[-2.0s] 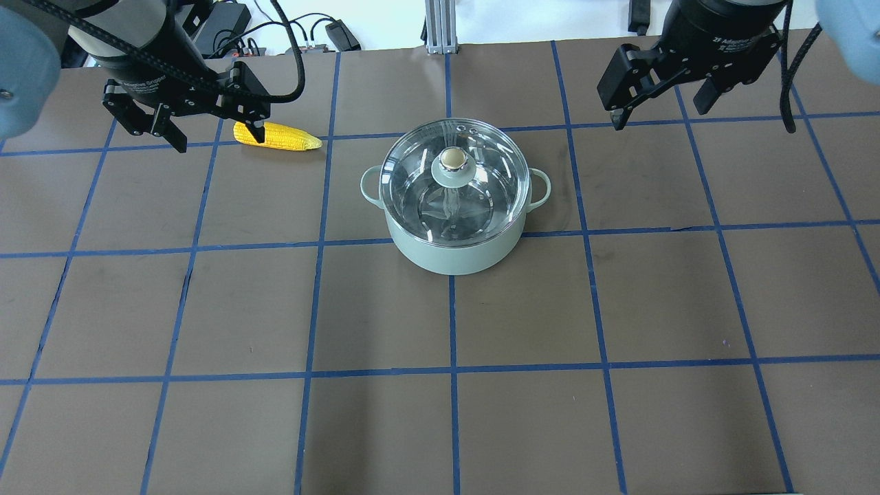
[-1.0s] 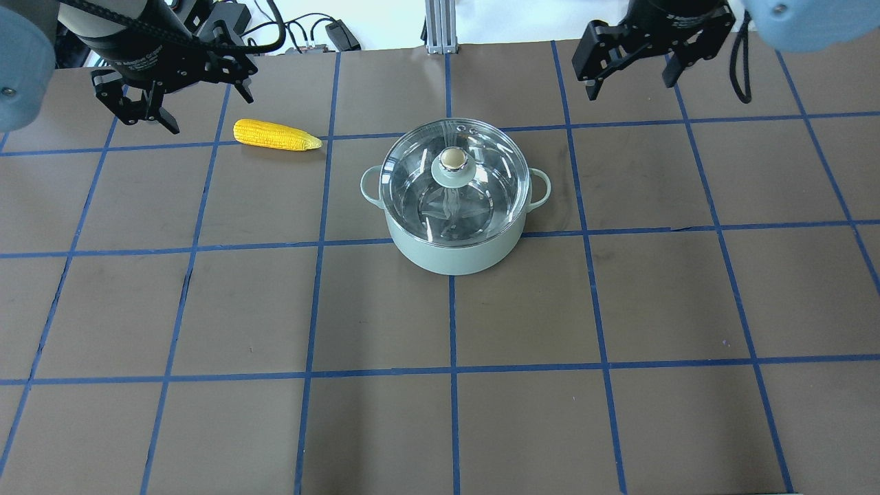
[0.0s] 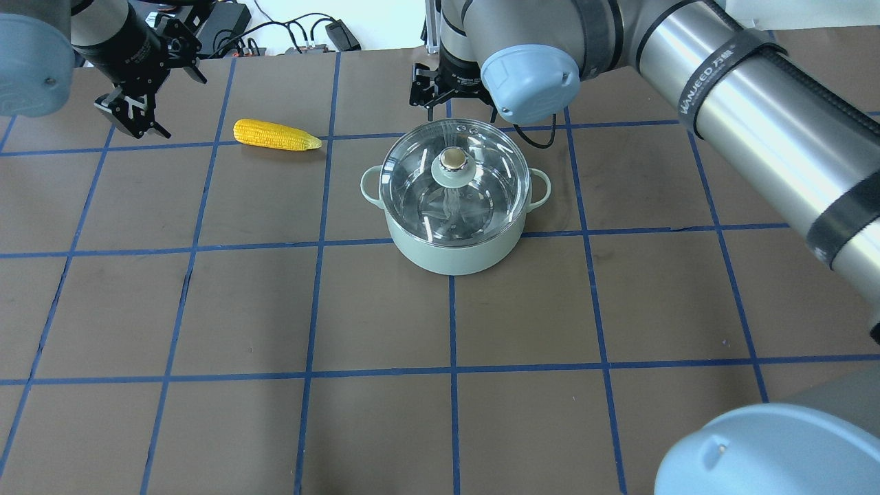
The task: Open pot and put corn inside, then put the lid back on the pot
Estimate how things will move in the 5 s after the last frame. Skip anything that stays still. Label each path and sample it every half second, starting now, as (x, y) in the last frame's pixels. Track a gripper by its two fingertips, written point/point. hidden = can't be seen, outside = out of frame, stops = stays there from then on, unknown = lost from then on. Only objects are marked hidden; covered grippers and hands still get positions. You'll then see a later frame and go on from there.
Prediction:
glass pot lid: (455, 180) (455, 180) (455, 180) (452, 179) (456, 177) (526, 156) (648, 137) (767, 142) (781, 143) stops
yellow corn cob: (276, 136) (276, 136) (276, 136) (276, 136) (276, 136) (276, 136) (276, 137) (273, 141) (262, 118) (320, 72) (430, 98)
robot's left gripper: (167, 132)/(199, 83) (200, 137)/(222, 91) (226, 148)/(242, 106) (249, 163)/(261, 123) (251, 150)/(262, 109) (262, 150)/(271, 111) (268, 160)/(277, 122) (274, 152)/(278, 134) (262, 115)/(264, 94) (329, 77)/(328, 58) (440, 110)/(439, 90)
robot's right gripper: (432, 114)/(488, 117) (422, 143)/(477, 146) (426, 158)/(479, 160) (433, 162)/(466, 163) (433, 154)/(463, 154) (500, 122)/(534, 120) (658, 111)/(695, 105) (752, 119)/(788, 110) (760, 120)/(795, 111) stops

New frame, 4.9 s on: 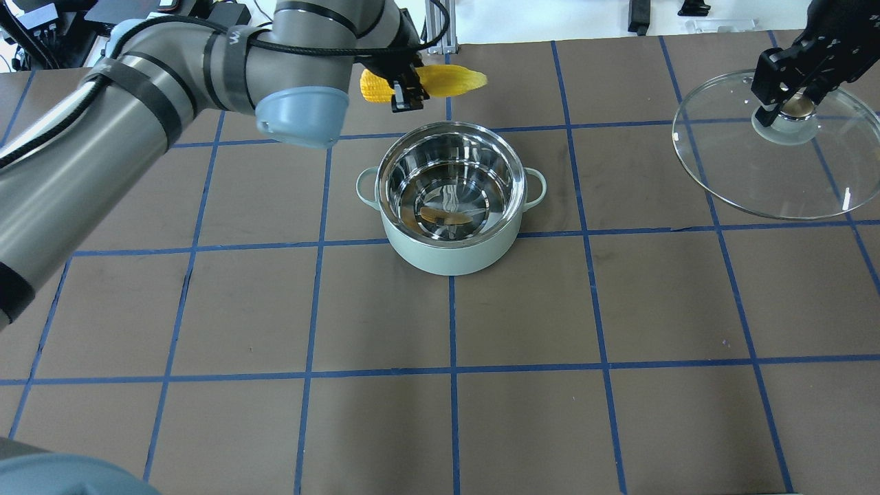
glass pot lid: (781, 143) (782, 142) (782, 140) (782, 140) (778, 137) (774, 134) (754, 129) (624, 121) (519, 126) (469, 149) (445, 173)
yellow corn cob: (422, 83) (457, 149) (456, 166) (452, 197) stops
robot's left gripper: (422, 97)/(421, 76) (455, 161)/(455, 142) (453, 188)/(453, 171) (452, 193)/(452, 163) (445, 185)/(455, 135) (379, 147)/(413, 102) (249, 119)/(299, 89) (159, 128)/(225, 110) (154, 160)/(224, 145) (187, 164)/(255, 152) (191, 159)/(258, 154)
robot's right gripper: (761, 120)/(796, 111) (761, 119)/(796, 110) (761, 119)/(796, 110) (761, 119)/(795, 109) (760, 119)/(795, 109) (760, 117)/(795, 108) (734, 100)/(771, 97) (596, 92)/(632, 94) (471, 103)/(502, 110) (423, 131)/(453, 140) (427, 146)/(457, 153)

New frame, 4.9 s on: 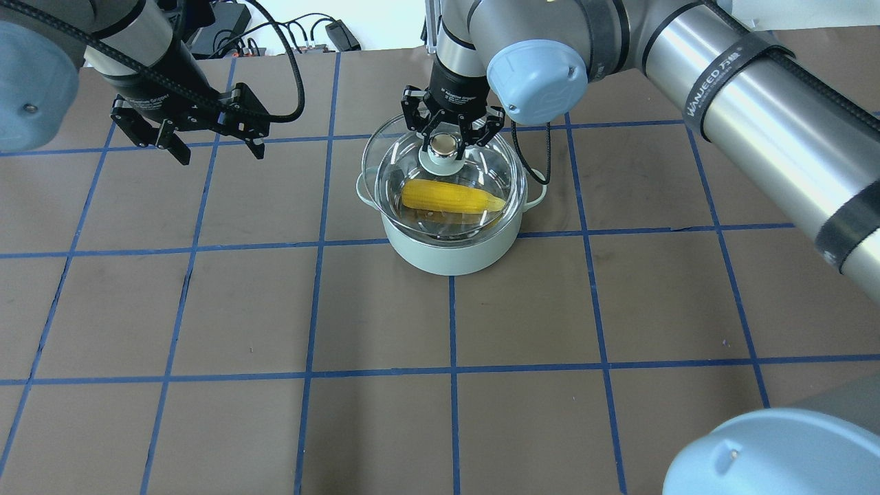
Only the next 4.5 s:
robot's left gripper: (192, 159)/(259, 153) (198, 170)/(266, 165) (204, 187)/(273, 181) (207, 201)/(275, 196) stops
robot's right gripper: (426, 146)/(456, 153) (429, 143)/(459, 149) (432, 150)/(461, 155) (435, 153)/(464, 158) (436, 158)/(466, 162) (427, 150)/(470, 157) (462, 118)/(517, 123) (571, 123)/(642, 114) (585, 138)/(657, 126) (585, 142)/(656, 130)

